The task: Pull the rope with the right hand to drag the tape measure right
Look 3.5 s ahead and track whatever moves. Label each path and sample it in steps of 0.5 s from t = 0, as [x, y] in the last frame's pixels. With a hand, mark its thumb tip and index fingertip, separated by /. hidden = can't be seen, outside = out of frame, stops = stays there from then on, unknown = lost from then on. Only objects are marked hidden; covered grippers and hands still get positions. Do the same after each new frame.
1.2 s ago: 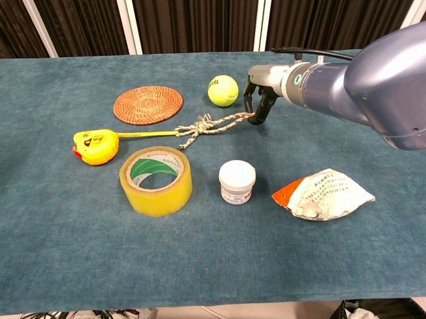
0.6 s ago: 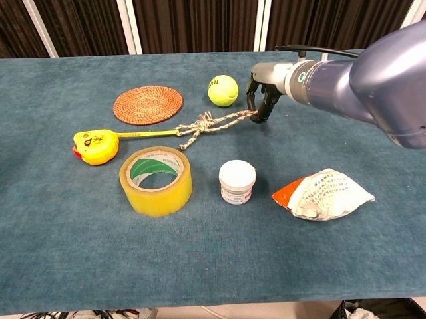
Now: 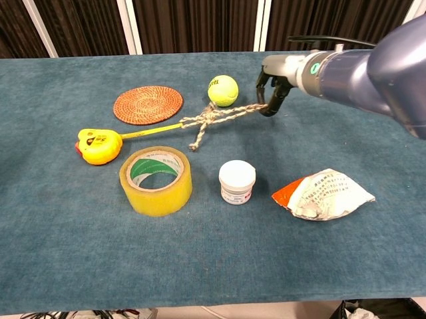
yellow tape measure: [100, 146] [148, 144] [250, 142] [328, 146] [346, 148] stops
knotted beige rope: [214, 118] [265, 111] [362, 99] [420, 100] [411, 100] [375, 104] [347, 115] [347, 115]
right robot hand: [264, 112]/[262, 105] [315, 98]/[313, 91] [396, 80]/[395, 72] outside outside outside [401, 76]/[386, 19] outside

